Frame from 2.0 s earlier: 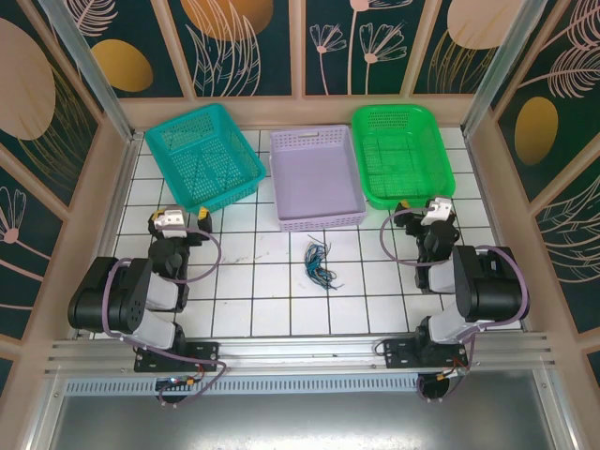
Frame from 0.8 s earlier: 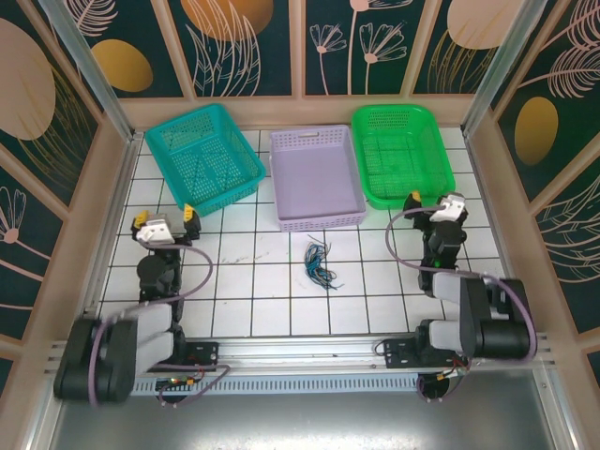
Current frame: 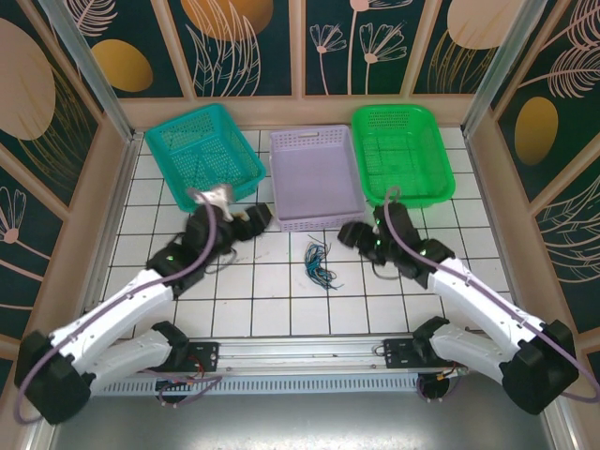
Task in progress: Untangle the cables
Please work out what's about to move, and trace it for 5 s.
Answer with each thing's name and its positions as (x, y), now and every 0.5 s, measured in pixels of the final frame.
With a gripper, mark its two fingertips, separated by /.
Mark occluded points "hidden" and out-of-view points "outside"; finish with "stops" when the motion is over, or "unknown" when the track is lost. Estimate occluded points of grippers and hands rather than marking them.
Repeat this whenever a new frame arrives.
tangle of blue and black cables: (319, 265) (319, 265) (321, 262) (323, 258) (325, 254) (327, 247) (331, 241) (322, 227) (302, 207) (304, 202) (292, 194)
blue cable: (318, 266) (318, 266) (321, 263) (323, 261) (326, 258) (327, 251) (331, 245) (322, 230) (303, 209) (305, 202) (293, 197)
yellow cable: (318, 264) (318, 264) (321, 262) (323, 259) (326, 257) (328, 251) (333, 246) (323, 230) (303, 209) (305, 202) (293, 198)
robot's left gripper: (242, 213)/(265, 206) (304, 252)/(327, 252) (305, 256)/(318, 256) (310, 257)/(311, 257) (321, 244)/(322, 244) (321, 236)/(322, 236) (320, 235)/(321, 234) (305, 221)/(306, 219) (284, 202)/(285, 201) (288, 204)/(289, 203) (278, 187)/(280, 186)
robot's right gripper: (342, 233)/(358, 243) (361, 256)/(376, 269) (364, 259)/(379, 273) (350, 272)/(362, 288) (339, 261)/(342, 273) (341, 260)/(341, 260) (351, 235)/(353, 238) (347, 233)/(371, 227) (296, 250)/(323, 228) (308, 209)/(320, 203) (302, 211)/(302, 211)

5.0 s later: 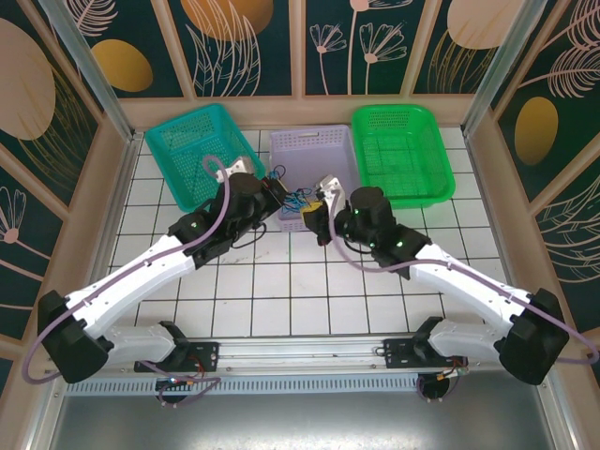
lavender plastic basket: (317, 177) (317, 177) (317, 177) (317, 177) (317, 177) (317, 177) (317, 177) (317, 177) (317, 177) (314, 170) (309, 157)
tangle of blue and black cables: (292, 194) (292, 202) (295, 202) (298, 202) (310, 212) (320, 222) (320, 226) (319, 231) (321, 246) (319, 247) (317, 232)
blue cable: (293, 197) (293, 205) (296, 205) (299, 205) (310, 213) (319, 222) (319, 226) (320, 231) (323, 247) (322, 245) (319, 230)
yellow cable: (293, 198) (295, 205) (298, 205) (300, 205) (312, 213) (320, 222) (321, 226) (322, 231) (325, 247) (323, 245) (320, 231)
robot's left gripper: (278, 187)/(280, 186) (278, 187)/(279, 186) (278, 190)/(279, 190) (288, 194)/(289, 194) (284, 206)/(293, 202) (289, 231)/(304, 227) (308, 239)/(321, 238) (288, 231)/(289, 231) (275, 247)/(287, 244) (282, 248)/(296, 243) (282, 249)/(298, 243)
robot's right gripper: (302, 212)/(302, 211) (307, 231)/(308, 231) (305, 219)/(324, 210) (301, 209)/(302, 209) (320, 215)/(320, 215) (328, 221)/(329, 222) (327, 226)/(327, 226) (335, 229)/(336, 229) (338, 247)/(338, 247) (332, 228)/(332, 229) (331, 231)/(331, 232)

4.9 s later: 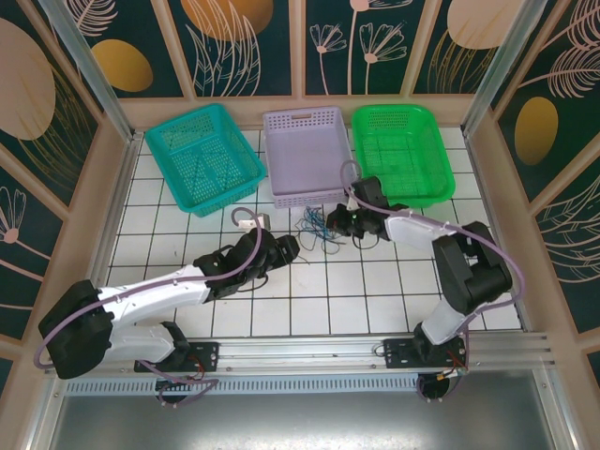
tangle of blue and black cables: (317, 230) (317, 240) (316, 247) (313, 240) (313, 234) (299, 248) (301, 250) (303, 246) (300, 240) (298, 247) (294, 253)
blue cable: (319, 229) (319, 237) (318, 246) (317, 236) (317, 230) (303, 246) (305, 250) (308, 246) (307, 243) (320, 246) (335, 248)
yellow cable: (320, 230) (320, 238) (319, 247) (318, 238) (318, 231) (303, 246) (304, 250) (308, 245) (308, 241) (318, 246) (331, 248)
robot's left gripper: (279, 248)/(295, 243) (295, 253)/(314, 248) (306, 239)/(307, 239) (294, 237)/(295, 237) (290, 235)/(291, 235) (286, 238)/(287, 238) (292, 238)/(293, 238) (297, 232)/(297, 232) (293, 230)/(294, 230) (269, 233)/(270, 233) (256, 243)/(256, 243)
robot's right gripper: (327, 224)/(328, 224) (327, 235)/(327, 235) (324, 243)/(325, 244) (332, 232)/(333, 232) (336, 227)/(337, 227) (342, 239)/(349, 242) (334, 233)/(347, 243) (315, 228)/(325, 243) (314, 240)/(314, 240) (363, 229)/(363, 229) (383, 235)/(383, 235)

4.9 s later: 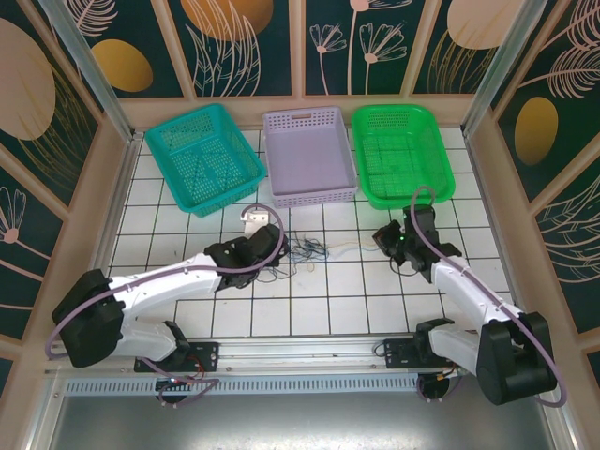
tangle of blue and black cables: (296, 253) (283, 253) (277, 253) (253, 249) stops
blue cable: (334, 248) (342, 247) (348, 256) (377, 265) (369, 254) (361, 243) (355, 239) (352, 239) (350, 240) (346, 238) (343, 237)
yellow cable: (329, 249) (337, 244) (343, 251) (368, 263) (362, 254) (356, 245) (352, 239) (351, 239) (349, 239) (346, 236) (345, 234)
robot's left gripper: (264, 241)/(265, 241) (243, 247)/(244, 247) (239, 247)/(240, 247) (225, 247)/(225, 247) (235, 243)/(259, 238) (286, 218)/(308, 216) (330, 211)/(344, 213) (344, 221)/(358, 224) (351, 220)/(363, 224) (355, 224)/(356, 224) (350, 222)/(351, 222)
robot's right gripper: (376, 237)/(376, 237) (392, 234)/(392, 234) (398, 249)/(398, 249) (424, 228)/(424, 228) (405, 230)/(406, 230) (378, 188)/(378, 188) (360, 191)/(360, 191) (350, 196)/(350, 196) (348, 194)/(348, 194) (347, 191)/(348, 191) (362, 174)/(372, 178)

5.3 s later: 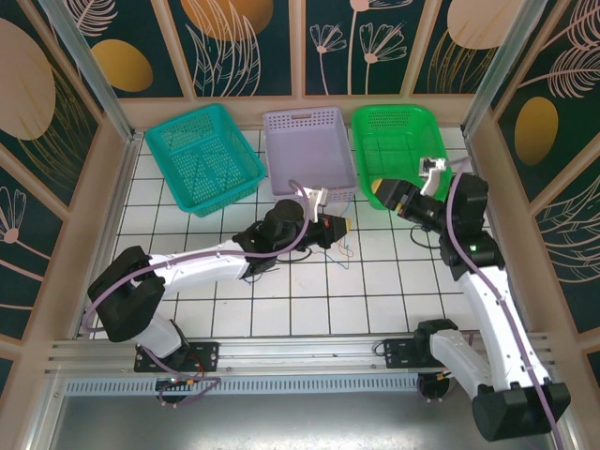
blue cable: (341, 237) (340, 239) (341, 239) (346, 242) (347, 235) (334, 197) (320, 160) (312, 129) (301, 157) (298, 165) (298, 165)
yellow cable: (344, 234) (342, 237) (342, 238) (340, 250) (339, 269) stops
robot's left gripper: (349, 221)/(349, 222) (347, 223)/(348, 223) (347, 223)/(347, 223) (337, 224)/(341, 225) (328, 229)/(330, 229) (301, 225)/(309, 224) (269, 221)/(281, 216) (265, 225)/(278, 221) (267, 231)/(279, 227) (265, 239)/(278, 233) (260, 237)/(275, 231)
robot's right gripper: (374, 184)/(384, 189) (344, 206)/(350, 211) (344, 208)/(344, 208) (352, 202)/(352, 202) (357, 200)/(357, 200) (362, 135)/(362, 135) (335, 95)/(335, 95) (310, 88)/(311, 88) (328, 126)/(339, 136) (355, 200)/(365, 207) (360, 263)/(372, 270)

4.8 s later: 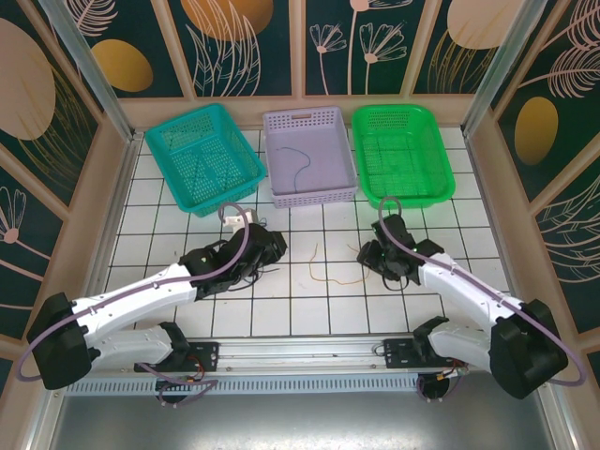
yellow cable: (339, 269) (335, 264) (383, 197) (410, 141) (406, 140) (393, 165) stops
robot's left gripper: (266, 244)/(280, 239) (225, 227)/(238, 219) (239, 236)/(253, 229) (267, 234)/(281, 228) (272, 233)/(286, 227) (260, 245)/(278, 237) (226, 262)/(244, 249) (243, 252)/(257, 242) (251, 250)/(251, 250) (255, 240)/(256, 240) (240, 247)/(240, 247)
robot's right gripper: (364, 257)/(378, 265) (363, 263)/(363, 263) (389, 197)/(390, 197) (435, 129)/(435, 129) (410, 136)/(416, 149) (427, 138)/(435, 154) (313, 245)/(326, 253) (286, 247)/(293, 259) (280, 243)/(280, 244) (319, 222)/(319, 222) (366, 205)/(366, 206)

